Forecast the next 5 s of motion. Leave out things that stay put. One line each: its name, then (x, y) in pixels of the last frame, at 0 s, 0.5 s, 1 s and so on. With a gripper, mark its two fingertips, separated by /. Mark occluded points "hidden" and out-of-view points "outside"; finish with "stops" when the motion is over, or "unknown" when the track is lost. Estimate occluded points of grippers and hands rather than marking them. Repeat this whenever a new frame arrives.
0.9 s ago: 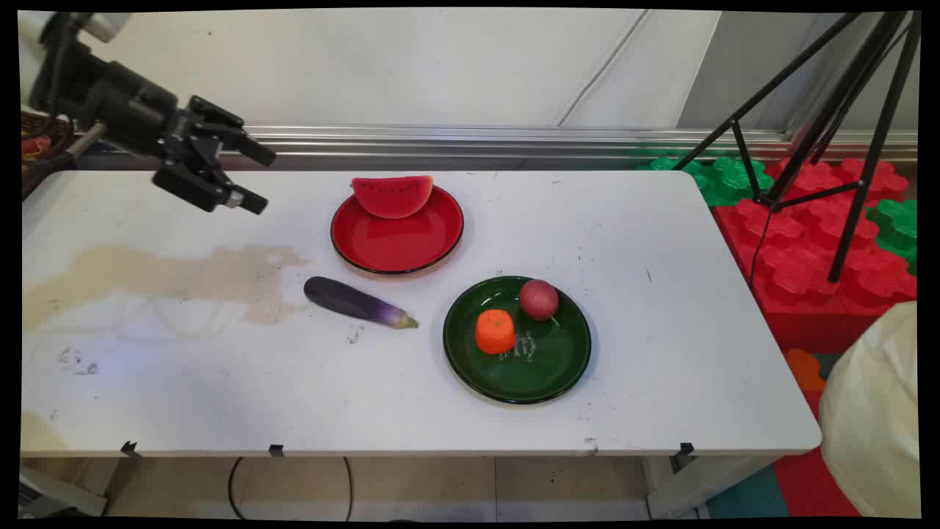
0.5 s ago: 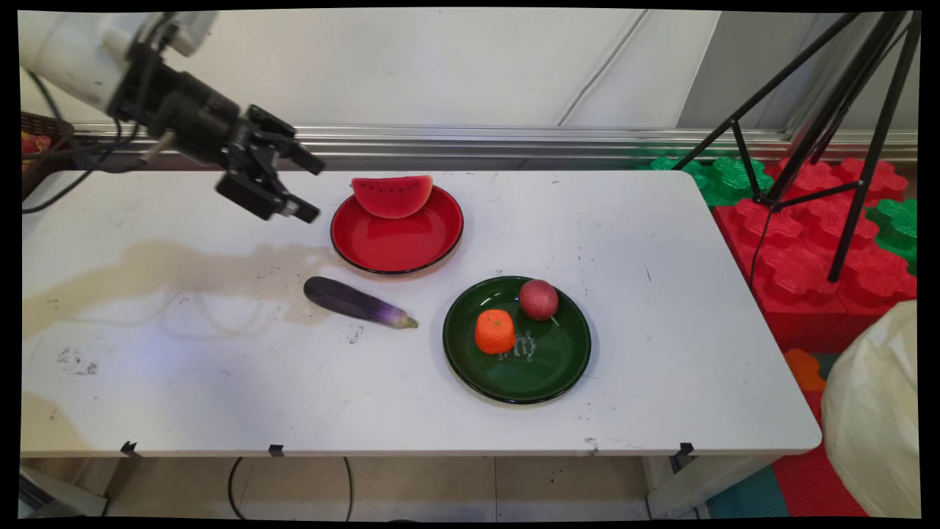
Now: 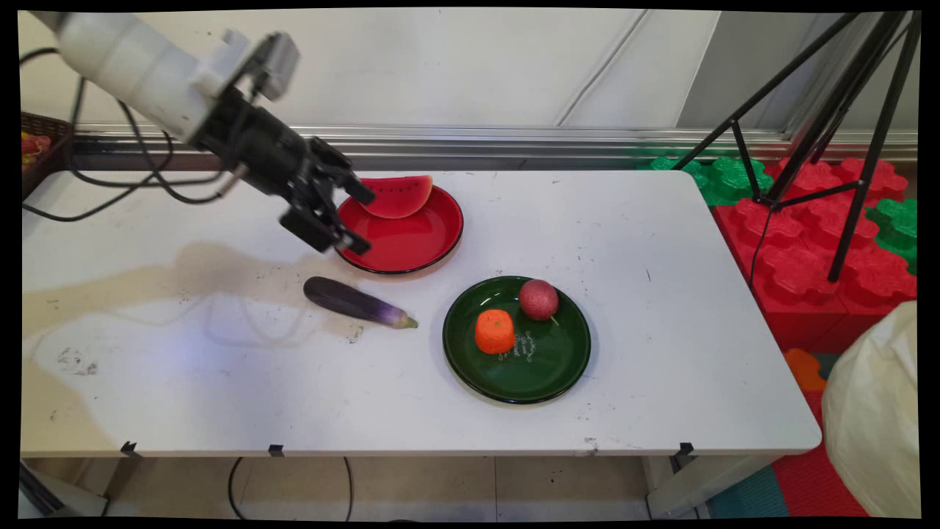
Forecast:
orange toy fruit: (495, 331) (495, 331) (495, 331) (495, 331) (495, 331) (495, 331) (495, 332) (497, 333) (497, 328) (491, 316) (469, 303)
black two-finger gripper: (364, 248)/(370, 198) (401, 287)/(407, 234) (433, 315)/(442, 263) (456, 333)/(466, 283) (474, 345)/(484, 296) (487, 350)/(493, 304) (495, 351)/(497, 308) (501, 350)/(499, 314) (501, 345)/(500, 308) (494, 333)/(494, 296) (472, 319)/(473, 282)

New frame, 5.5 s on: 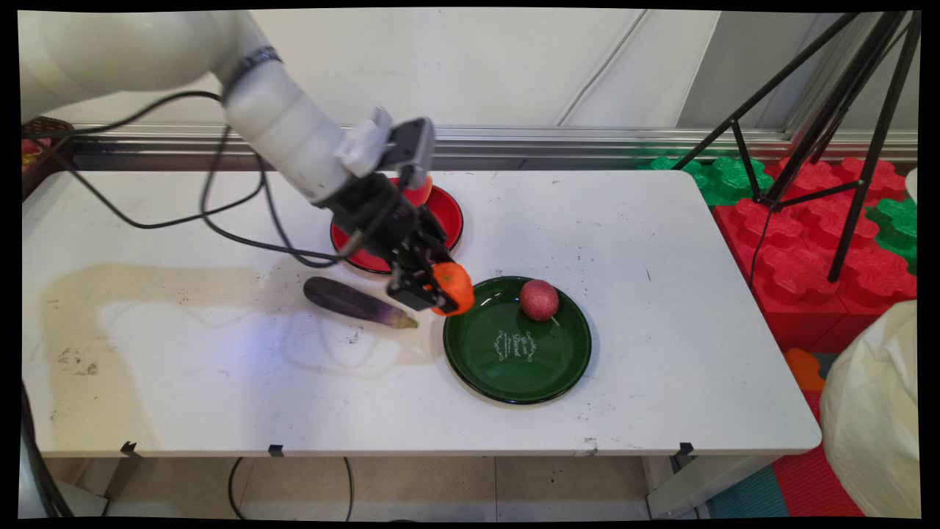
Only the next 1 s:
orange toy fruit: (449, 289) (387, 288) (343, 304)
black two-finger gripper: (451, 307)/(454, 269) (387, 307)/(392, 269) (342, 323)/(349, 285)

